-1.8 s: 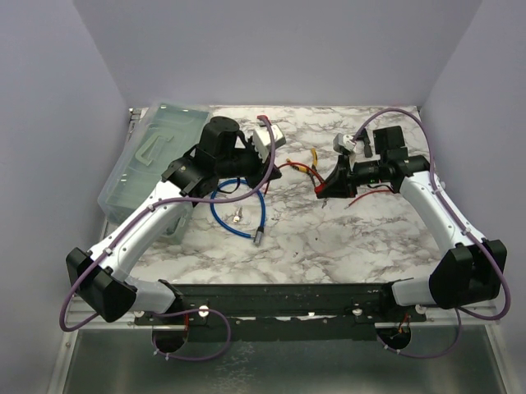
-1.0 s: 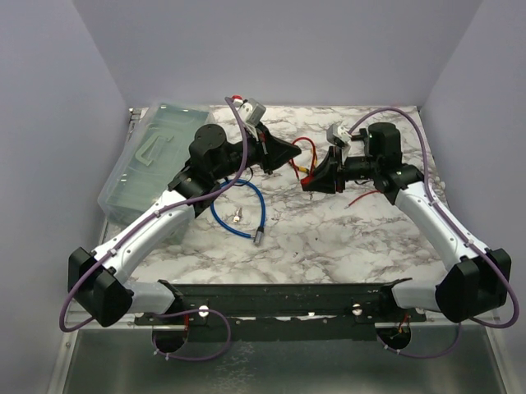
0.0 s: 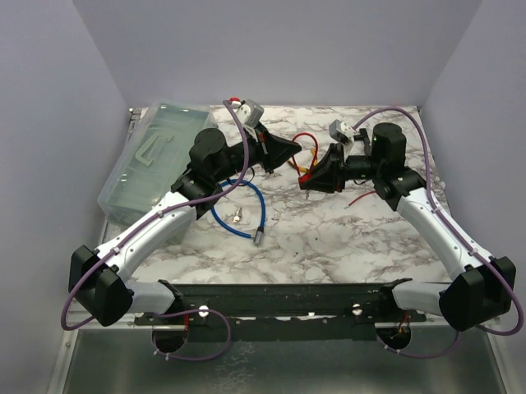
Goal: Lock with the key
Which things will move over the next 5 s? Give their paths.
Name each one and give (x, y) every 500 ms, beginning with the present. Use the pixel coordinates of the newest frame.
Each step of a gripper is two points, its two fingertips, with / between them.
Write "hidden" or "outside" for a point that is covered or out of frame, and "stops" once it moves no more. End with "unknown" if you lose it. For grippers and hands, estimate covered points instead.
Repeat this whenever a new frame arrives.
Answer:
red cable padlock: (305, 160) (306, 159) (306, 159) (307, 157) (308, 157) (307, 155) (311, 142) (315, 131) (316, 127) stops
small silver keys: (307, 193) (306, 192) (306, 190) (306, 189) (306, 190) (305, 188) (307, 175) (306, 166) (306, 162) stops
robot's left gripper: (301, 146)/(301, 146) (305, 148)/(305, 148) (305, 149)/(305, 149) (305, 149)/(306, 149) (309, 149)/(309, 149) (305, 148)/(306, 149) (289, 136)/(309, 152) (291, 163)/(300, 173) (301, 159)/(307, 165) (307, 154)/(310, 156) (311, 157)/(311, 157)
robot's right gripper: (300, 184)/(300, 180) (299, 182)/(299, 178) (299, 180)/(299, 177) (299, 178)/(299, 174) (300, 179)/(300, 175) (299, 176)/(300, 173) (302, 163)/(304, 161) (305, 147)/(307, 146) stops

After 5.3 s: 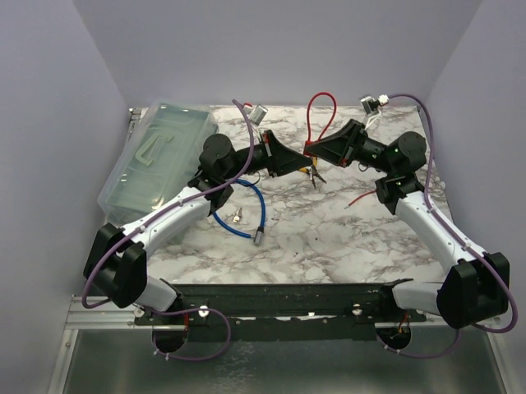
red cable padlock: (317, 126) (315, 126) (318, 126) (317, 133) (311, 143) (306, 150) (304, 151) (293, 137) (291, 133) stops
small silver keys: (310, 164) (310, 165) (312, 164) (313, 169) (310, 179) (308, 187) (307, 184) (303, 177) (302, 171) (301, 168) (299, 166)
robot's left gripper: (312, 161)/(312, 161) (312, 163)/(312, 163) (308, 168)/(310, 171) (289, 149)/(294, 161) (303, 153)/(309, 161) (310, 156)/(312, 158) (313, 157)/(313, 157) (300, 137)/(300, 137) (301, 135)/(301, 135) stops
robot's right gripper: (306, 146)/(306, 145) (306, 145)/(306, 144) (307, 145)/(307, 144) (310, 156)/(309, 154) (304, 165)/(304, 162) (301, 172)/(300, 169) (300, 173)/(299, 170) (305, 173)/(302, 162) (304, 168)/(302, 160) (301, 166)/(300, 163) (299, 164)/(299, 163)

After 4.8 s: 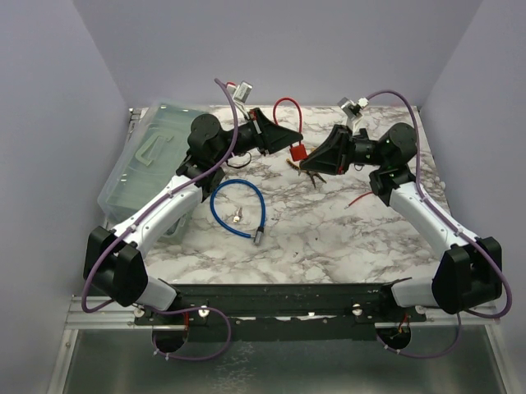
red cable padlock: (292, 132) (289, 131) (288, 135) (280, 117) (282, 142) (286, 187) (290, 213) (293, 220) stops
small silver keys: (300, 167) (298, 164) (295, 167) (294, 178) (301, 181) (307, 192) (310, 198) (311, 197) (310, 194) (300, 196) (292, 205)
robot's left gripper: (301, 133)/(301, 133) (297, 131)/(298, 131) (296, 133)/(296, 133) (291, 119)/(291, 119) (289, 128)/(290, 128) (296, 192)/(296, 192) (296, 215)/(297, 215) (294, 222)/(302, 218) (284, 218)/(306, 211) (262, 175)/(284, 172) (254, 168)/(276, 165)
robot's right gripper: (300, 165)/(299, 163) (298, 161)/(298, 161) (297, 165)/(297, 164) (295, 180)/(295, 179) (299, 181)/(299, 181) (310, 196)/(310, 196) (312, 198)/(312, 198) (312, 197)/(313, 197) (312, 196)/(312, 196) (303, 196)/(303, 196) (291, 208)/(292, 208)

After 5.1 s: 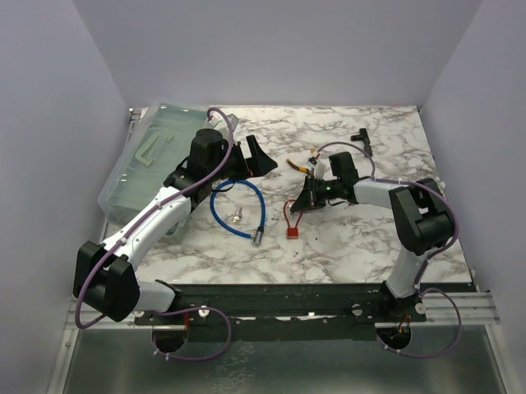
red cable padlock: (394, 195) (394, 195) (394, 195) (394, 195) (394, 195) (390, 196) (387, 193) (383, 189) (372, 174) (346, 166) (328, 169)
robot's left gripper: (255, 167)/(276, 164) (256, 167)/(277, 164) (255, 165)/(277, 168) (257, 165)/(278, 169) (258, 166)/(279, 170) (258, 166)/(279, 170) (258, 165)/(279, 170) (260, 158)/(280, 165) (270, 148)/(287, 161) (287, 154)/(299, 170) (288, 166)/(296, 177)
robot's right gripper: (291, 209)/(292, 209) (288, 197)/(296, 197) (336, 188)/(351, 176) (392, 193)/(407, 181) (408, 204)/(420, 190) (406, 211)/(415, 196) (405, 214)/(411, 204) (404, 210)/(409, 203) (406, 185)/(411, 176) (364, 174)/(366, 163) (350, 175)/(352, 163)

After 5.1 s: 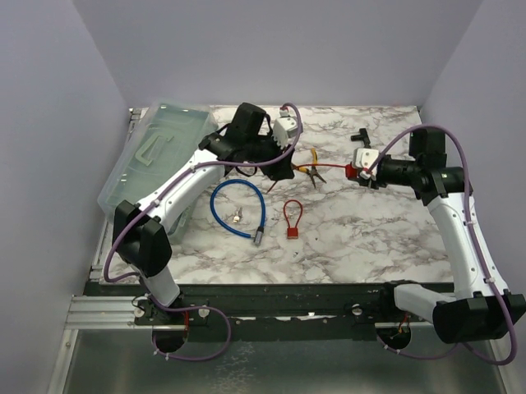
red cable padlock: (323, 170) (314, 163) (306, 163) (308, 175) (308, 175) (308, 175) (304, 168) (299, 161) (305, 146) (317, 125) (325, 115)
robot's left gripper: (289, 168)/(294, 176) (290, 168)/(290, 168) (282, 158)/(282, 159) (285, 164)/(285, 164) (287, 163)/(287, 164) (288, 164)/(288, 164) (286, 162)/(286, 162) (280, 154)/(282, 157) (262, 126)/(279, 147) (278, 144)/(291, 159) (306, 145)/(312, 152)
robot's right gripper: (349, 176)/(351, 163) (346, 188)/(351, 156) (337, 198)/(342, 168) (335, 203)/(336, 174) (330, 206)/(328, 183) (325, 206)/(323, 195) (323, 198)/(322, 195) (318, 184)/(318, 181) (318, 181)/(318, 178) (318, 145)/(319, 145) (317, 140)/(318, 141)

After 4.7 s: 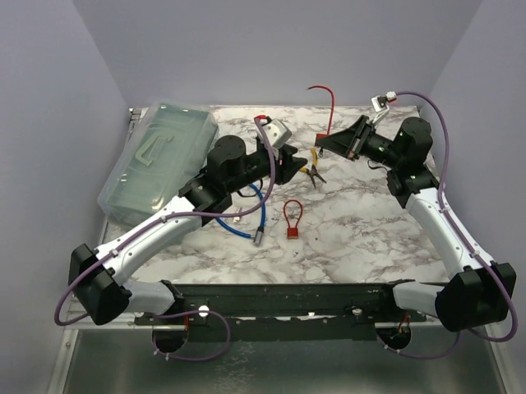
red cable padlock: (325, 115) (325, 116) (324, 118) (317, 129) (310, 142) (302, 154) (302, 158) (301, 159) (302, 159) (307, 144) (313, 141)
robot's left gripper: (297, 149)/(306, 159) (308, 144)/(314, 150) (313, 146)/(317, 151) (293, 146)/(304, 162) (239, 123)/(254, 141) (247, 124)/(253, 141) (258, 128)/(262, 144) (264, 131)/(266, 139) (268, 137)/(268, 137) (285, 135)/(285, 135) (307, 140)/(307, 140)
robot's right gripper: (318, 141)/(319, 141) (316, 141)/(317, 142) (313, 143)/(315, 145) (312, 149)/(313, 149) (315, 171)/(315, 168) (315, 188)/(315, 185) (314, 193)/(314, 190) (313, 194)/(313, 191) (313, 195)/(313, 192) (313, 174)/(314, 170) (309, 161)/(311, 157)

